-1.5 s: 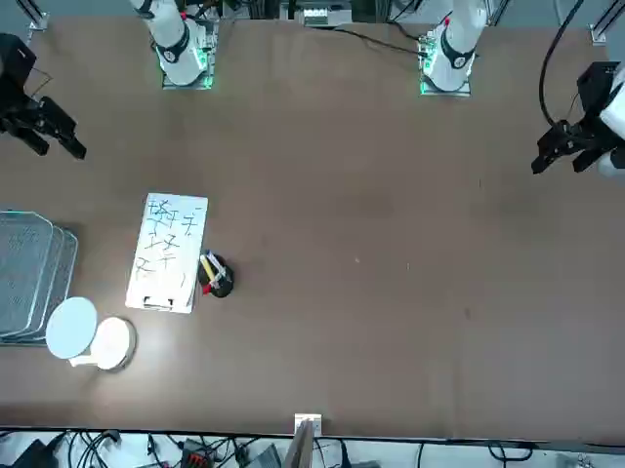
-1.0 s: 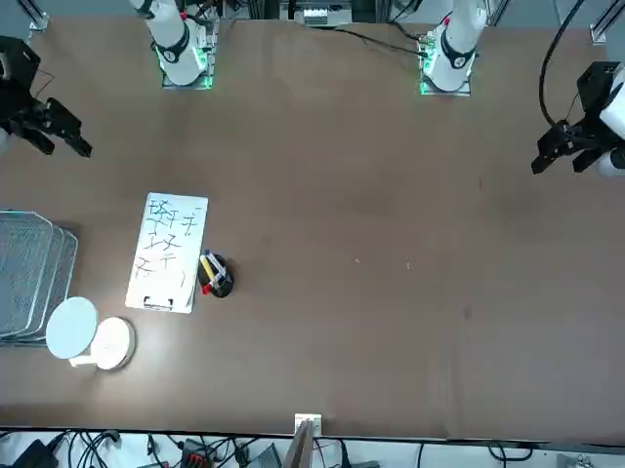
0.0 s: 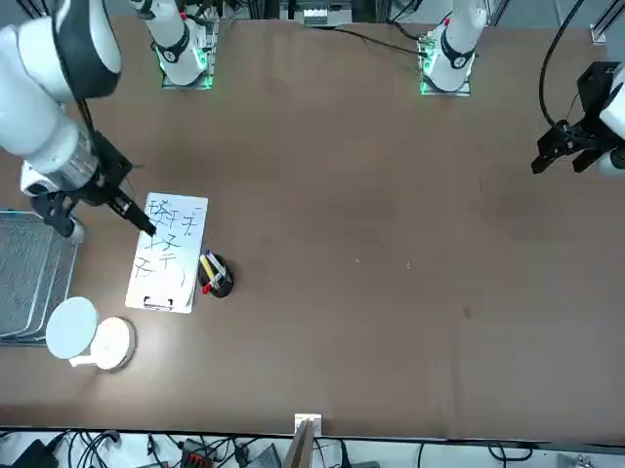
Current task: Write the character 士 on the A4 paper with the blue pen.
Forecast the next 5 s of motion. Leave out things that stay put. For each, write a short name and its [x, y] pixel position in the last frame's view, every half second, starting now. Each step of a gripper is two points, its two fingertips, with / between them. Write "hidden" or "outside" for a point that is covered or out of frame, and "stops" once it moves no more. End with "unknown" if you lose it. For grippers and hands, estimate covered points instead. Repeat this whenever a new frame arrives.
left gripper: [154, 233]/[147, 232] [167, 245]/[159, 243] [179, 257]/[170, 254] [195, 257]/[185, 254] [205, 255]/[195, 254] [210, 257]/[199, 258] [211, 260]/[200, 263] stops

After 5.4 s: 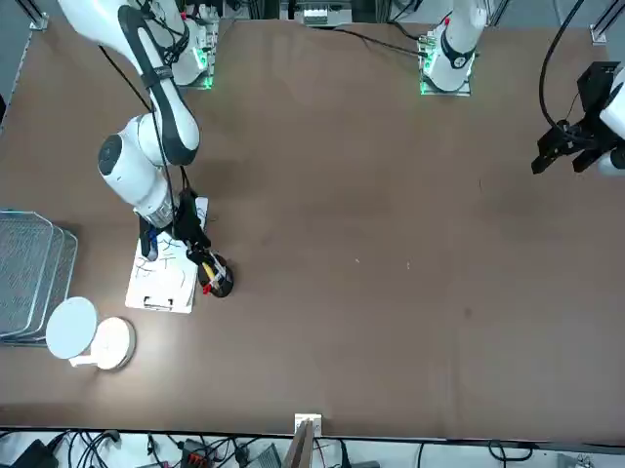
blue marker pen: [216, 264] [216, 264] [216, 264] [216, 264] [216, 264] [216, 263] [215, 258] [209, 251] [187, 244] [156, 238] [151, 247]
left gripper: [213, 261]/[201, 264] [214, 260]/[202, 265] [214, 259]/[204, 265] [213, 258]/[205, 263] [213, 256]/[206, 262] [213, 256]/[206, 261] [213, 252]/[207, 258] [206, 245]/[200, 251] [181, 238]/[177, 243] [151, 234]/[147, 238] [149, 244]/[145, 249]

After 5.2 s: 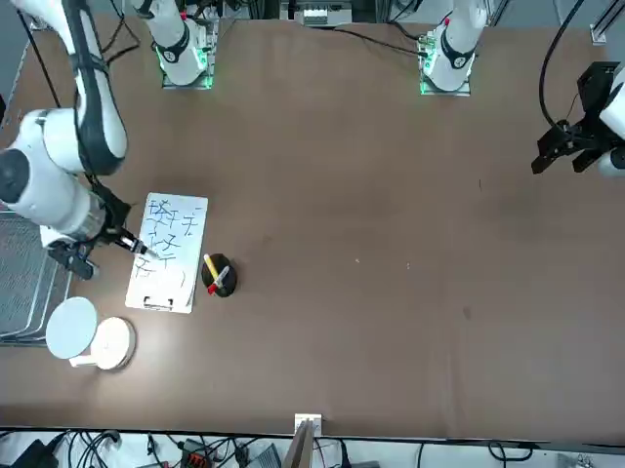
blue marker pen: [148, 252] [152, 259] [156, 263] [158, 265] [159, 266] [159, 266] [161, 267] [163, 268] [166, 269] stops
left gripper: [147, 249]/[144, 254] [152, 255]/[148, 260] [157, 260]/[153, 265] [158, 262]/[154, 267] [159, 263]/[155, 268] [159, 263]/[155, 268] [161, 264]/[157, 269] [163, 265]/[159, 270] [166, 266]/[162, 271] stops

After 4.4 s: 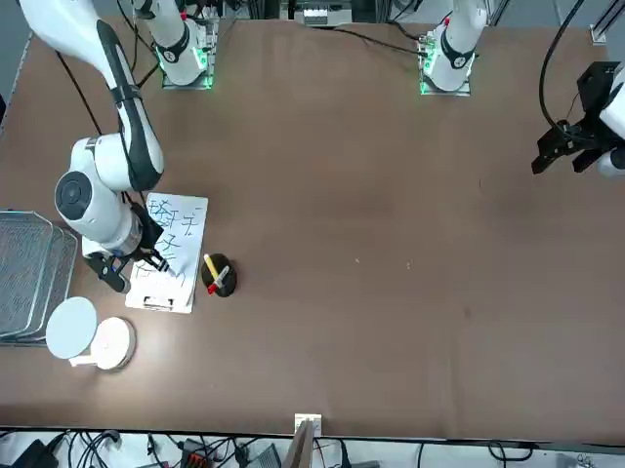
blue marker pen: [168, 269] [169, 270] [170, 270] [156, 274] stops
left gripper: [169, 266]/[165, 271] [169, 267]/[166, 272] [170, 268]/[166, 273] [156, 270]/[152, 275] stops

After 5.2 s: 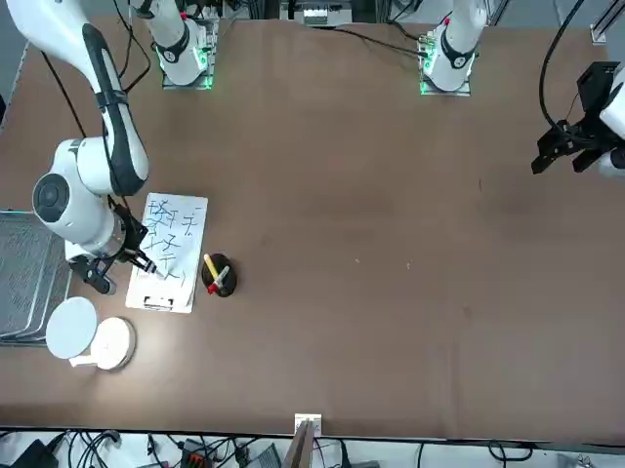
blue marker pen: [156, 271] [159, 272] [160, 272] [163, 273] [168, 273] [173, 275] [172, 276] [169, 274] [160, 270] [153, 269] [143, 268]
left gripper: [156, 268]/[152, 273] [159, 268]/[155, 273] [160, 269]/[156, 274] [163, 270]/[159, 274] [168, 270]/[165, 274] [174, 270]/[169, 275] [173, 271]/[168, 276] [169, 269]/[164, 273] [160, 263]/[153, 267] [152, 261]/[144, 264] [144, 261]/[136, 265]

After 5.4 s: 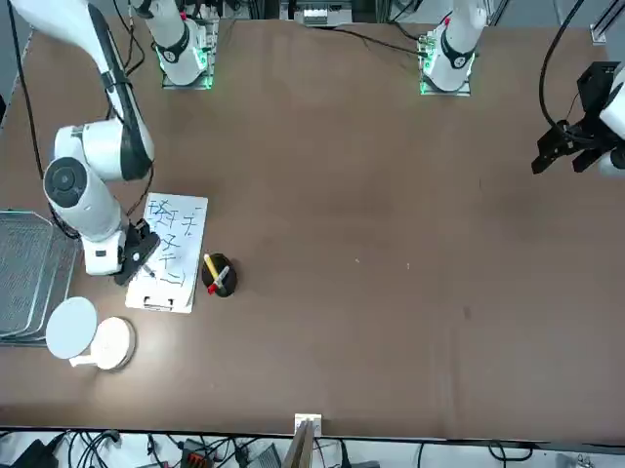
blue marker pen: [146, 268] [150, 276] [156, 280] [158, 279] [161, 278] [164, 275] [168, 269] [169, 266] [168, 268] stops
left gripper: [146, 262]/[139, 266] [150, 270]/[144, 274] [156, 275]/[150, 279] [159, 274]/[153, 278] [162, 273]/[156, 277] [165, 271]/[159, 274] [169, 265]/[164, 269] stops

